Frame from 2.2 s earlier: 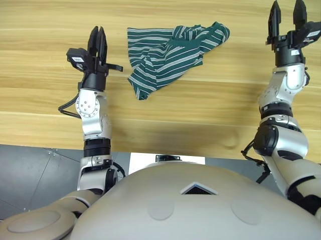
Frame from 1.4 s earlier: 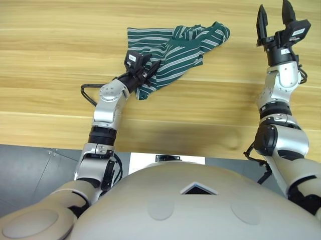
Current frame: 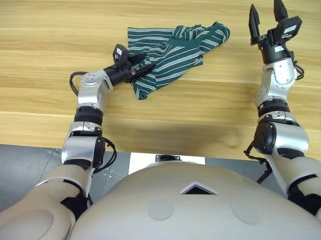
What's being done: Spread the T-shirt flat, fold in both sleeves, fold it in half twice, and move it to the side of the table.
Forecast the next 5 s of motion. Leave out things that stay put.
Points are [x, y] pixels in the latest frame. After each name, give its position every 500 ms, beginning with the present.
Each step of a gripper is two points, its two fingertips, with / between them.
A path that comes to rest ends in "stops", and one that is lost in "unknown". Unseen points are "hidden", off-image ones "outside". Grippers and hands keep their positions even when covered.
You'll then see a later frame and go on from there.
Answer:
green striped T-shirt: [169, 53] [169, 53] [168, 52] [163, 56] [153, 68] [148, 74] [148, 74] [148, 74] [148, 73] [148, 67] [151, 36]
left gripper: [146, 55]/[155, 64] [149, 56]/[155, 61] [146, 48]/[149, 50] [127, 57]/[132, 58] [106, 97]/[111, 98] [100, 105]/[104, 105] [99, 101]/[103, 101] [99, 98]/[104, 98] [99, 97]/[104, 97] [91, 84]/[96, 84] [49, 25]/[58, 24]
right gripper: [276, 0]/[252, 4] [273, 0]/[250, 5] [268, 0]/[245, 7] [247, 13]/[229, 24] [213, 49]/[205, 65] [201, 74]/[199, 90] [199, 69]/[198, 86] [196, 67]/[194, 85] [195, 72]/[193, 80] [204, 62]/[204, 66] [242, 11]/[243, 17]

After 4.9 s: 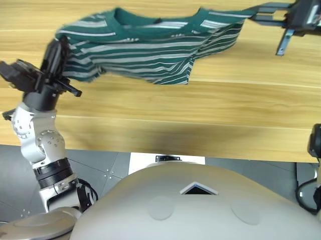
green striped T-shirt: [149, 43] [155, 13] [155, 4] [153, 13] [157, 43] [168, 77] [175, 70] [181, 62] [181, 62] [178, 65] [178, 65]
left gripper: [58, 38]/[66, 37] [31, 0]/[43, 0] outside [114, 10]/[117, 12] [112, 65]/[116, 71] [123, 121]/[127, 135] [134, 81]/[142, 98] [146, 40]/[157, 61] [140, 26]/[151, 42] [153, 38]/[162, 51] [153, 27]/[163, 38]
right gripper: [242, 11]/[243, 17] outside outside outside [234, 59]/[234, 65] [238, 111]/[239, 125] [217, 72]/[215, 83] [196, 32]/[191, 41] [171, 50]/[169, 68] [160, 74]/[164, 91] [160, 95]/[166, 110]

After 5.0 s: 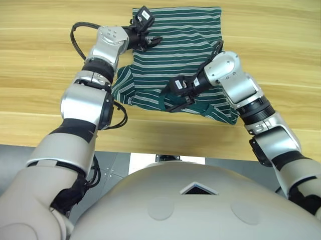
left gripper: [153, 27]/[163, 38] [156, 25]/[166, 37] [160, 26]/[170, 37] [161, 25]/[171, 36] [157, 27]/[167, 38] [154, 27]/[164, 38] [143, 26]/[154, 36] [98, 39]/[115, 46] [93, 97]/[106, 94] [114, 93]/[122, 90] [121, 89]/[126, 87]
right gripper: [160, 95]/[166, 110] [160, 86]/[165, 103] [163, 85]/[167, 100] [164, 91]/[165, 94] [161, 106]/[163, 109] [162, 116]/[165, 122] [171, 84]/[174, 104] [191, 40]/[183, 55] [192, 32]/[182, 47] [198, 9]/[186, 28] [209, 1]/[195, 23]

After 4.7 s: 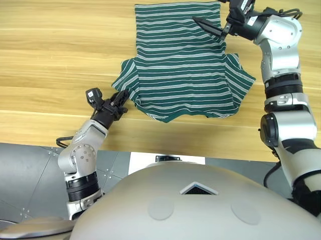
green striped T-shirt: [181, 64] [181, 64] [183, 64] [189, 64] [191, 64] [190, 64] [190, 64] [187, 63] [184, 62] stops
left gripper: [120, 92]/[128, 90] [121, 86]/[125, 85] [132, 82]/[136, 82] [150, 88]/[153, 90] [155, 88]/[164, 95] [151, 97]/[163, 106] [149, 104]/[160, 113] [150, 104]/[160, 113] [151, 103]/[160, 113] [151, 101]/[159, 114] [150, 100]/[155, 117]
right gripper: [207, 0]/[192, 17] [210, 2]/[197, 26] [222, 28]/[209, 50] [223, 43]/[212, 64] [243, 66]/[230, 79] [252, 81]/[240, 86] [247, 79]/[240, 82] [233, 80]/[230, 82] [212, 87]/[209, 92] [208, 88]/[206, 99] [213, 92]/[214, 106]

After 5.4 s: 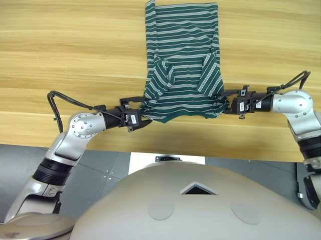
green striped T-shirt: [184, 62] [185, 70] [186, 78] [187, 86] [189, 58] [187, 53] [185, 53] [216, 72] [236, 83] [224, 75] [210, 67]
left gripper: [149, 99]/[152, 120] [147, 106]/[150, 122] [145, 113]/[147, 123] [143, 121]/[144, 125] [144, 41]/[144, 47] [144, 20]/[150, 23] [127, 0]/[143, 0] [117, 0]/[136, 0] [120, 0]/[140, 3] [126, 0]/[146, 6] [135, 7]/[154, 20]
right gripper: [216, 94]/[221, 112] [222, 104]/[226, 117] [228, 113]/[230, 122] [234, 122]/[235, 127] [236, 41]/[238, 46] [221, 23]/[220, 33] [197, 22]/[192, 43] [226, 65]/[222, 84] [252, 60]/[243, 73] [216, 37]/[206, 46] [193, 11]/[185, 28]

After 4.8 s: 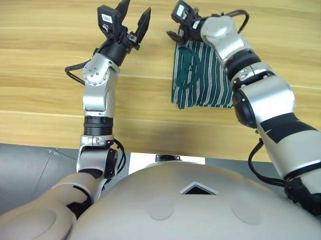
green striped T-shirt: [210, 67] [209, 67] [208, 67] [207, 68] [205, 67] [205, 67] [205, 69] [201, 77] [203, 75] [199, 71] [198, 69]
left gripper: [130, 0]/[150, 7] [145, 24]/[160, 44] [158, 53]/[164, 73] [171, 83]/[168, 103] [174, 85]/[170, 104] [174, 83]/[170, 96] [173, 86]/[171, 90] [169, 79]/[167, 84] [172, 57]/[171, 61] [160, 38]/[167, 42] [131, 4]/[155, 5]
right gripper: [175, 21]/[167, 32] [216, 9]/[210, 32] [227, 45]/[223, 67] [238, 81]/[236, 103] [228, 92]/[231, 105] [228, 97]/[230, 102] [230, 97]/[232, 102] [238, 94]/[239, 100] [247, 67]/[245, 74] [229, 57]/[225, 69] [207, 54]/[201, 73]

